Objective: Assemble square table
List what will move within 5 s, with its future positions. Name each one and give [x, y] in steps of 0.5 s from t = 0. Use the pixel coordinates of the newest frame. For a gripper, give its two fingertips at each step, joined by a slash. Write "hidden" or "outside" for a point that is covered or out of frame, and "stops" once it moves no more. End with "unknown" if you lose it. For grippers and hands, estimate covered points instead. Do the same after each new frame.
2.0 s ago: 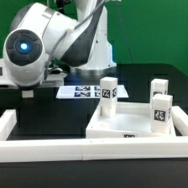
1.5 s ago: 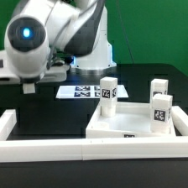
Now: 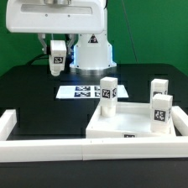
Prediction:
white table leg: [58, 58] [67, 60] [77, 63] [86, 65] [89, 74] [83, 80] [90, 82] [115, 81] [107, 88] [97, 99] [103, 101]
gripper: [50, 54]/[63, 54] [59, 56]/[73, 56] [88, 51]/[103, 51] [78, 59]/[93, 59] [82, 68]/[98, 68] [75, 73]/[91, 75] [82, 76]/[97, 77] [110, 77]/[126, 76] [93, 82]/[108, 82] [88, 92]/[103, 92] [95, 95]/[110, 95]

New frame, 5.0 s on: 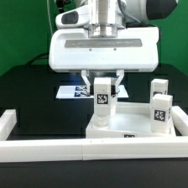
white table leg: [103, 101] [100, 105] [99, 108] [102, 109] [102, 109] [102, 109] [102, 109] [101, 109] [98, 109] [104, 110] [118, 112]
white square tabletop: [131, 122] [131, 122] [129, 122] [129, 122] [129, 122] [129, 122] [129, 122] [129, 122] [129, 122] [129, 121] [124, 120]
white table leg: [109, 95] [109, 95] [107, 95] [107, 95] [107, 95] [107, 95] [107, 95] [107, 95] [106, 95] [98, 96] [87, 99]
white table leg: [159, 96] [159, 96] [157, 97] [157, 97] [157, 97] [157, 97] [157, 97] [157, 97] [155, 96] [145, 94] [128, 91]
white table leg: [161, 114] [161, 114] [159, 114] [159, 114] [159, 114] [159, 114] [159, 114] [159, 114] [159, 113] [163, 109] [162, 102]
gripper: [95, 95]/[110, 95] [92, 98]/[108, 98] [92, 102]/[107, 103] [84, 102]/[115, 103] [82, 102]/[116, 103] [86, 102]/[120, 100] [84, 106]/[118, 103] [85, 105]/[111, 104] [92, 104]/[105, 105] [102, 106]/[109, 110] [123, 108]/[122, 113]

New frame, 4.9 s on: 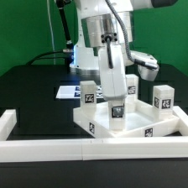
white table leg: [117, 112] [123, 112] [123, 112] [123, 112] [117, 113] [114, 113] [115, 113] [116, 113] stops
white square tabletop: [125, 120] [120, 119] [120, 119] [120, 119] [122, 120] [125, 120] [127, 120] [130, 120] [130, 120] [129, 120] [127, 120]
white table leg: [88, 98] [82, 101] [82, 101] [82, 101] [85, 99] [88, 98] [90, 98] [92, 97] [92, 97] [91, 97] [90, 98]
white table leg: [130, 91] [116, 90] [116, 90] [116, 90] [124, 90] [129, 91] [133, 91] [135, 91] [135, 91] [134, 91] [132, 91]
white table leg: [163, 103] [157, 100] [157, 100] [157, 100] [160, 102] [163, 103] [165, 105] [167, 105] [167, 105] [166, 105] [165, 104]
gripper: [119, 108]/[119, 113] [123, 107]/[124, 115] [117, 107]/[140, 113] [114, 110]/[142, 112] [115, 111]/[129, 113] [113, 110]/[117, 114] [120, 111]/[120, 116] [113, 109]/[134, 115] [105, 110]/[140, 112] [109, 111]/[124, 113] [111, 109]/[119, 113]

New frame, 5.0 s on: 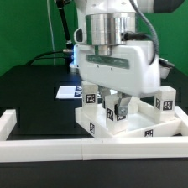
white table leg: [117, 114] [118, 114] [117, 114] [117, 114] [117, 114] [121, 114] [119, 115] [117, 115] stops
white table leg: [132, 91] [132, 91] [132, 91] [132, 91] [132, 91] [125, 90] [130, 91] [133, 91] stops
gripper: [111, 109]/[119, 113] [118, 109]/[116, 114] [120, 107]/[125, 117] [115, 108]/[139, 115] [108, 112]/[136, 113] [114, 112]/[127, 114] [118, 111]/[122, 116] [121, 111]/[118, 117] [122, 112]/[118, 117] [126, 109]/[145, 119] [108, 108]/[140, 113]

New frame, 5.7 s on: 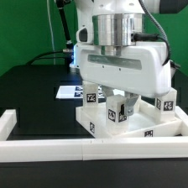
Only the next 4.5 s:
white table leg: [117, 115] [117, 115] [117, 115] [116, 115] [113, 114] [110, 115] stops
white square tabletop: [128, 120] [128, 120] [128, 120] [134, 122] [141, 124] stops
white table leg: [91, 98] [91, 98] [91, 98] [99, 97] [110, 95] stops
white table leg: [134, 91] [134, 91] [134, 91] [145, 93] [161, 97] stops
white table leg: [166, 105] [166, 105] [166, 105] [171, 109] [175, 114] [172, 114] stops
gripper: [114, 110]/[126, 113] [115, 111]/[125, 115] [115, 111]/[125, 115] [116, 111]/[118, 116] [116, 112]/[110, 115] [118, 110]/[107, 117] [128, 85]/[118, 88] [128, 85]/[119, 89] [128, 86]/[118, 90] [128, 87]/[118, 91]

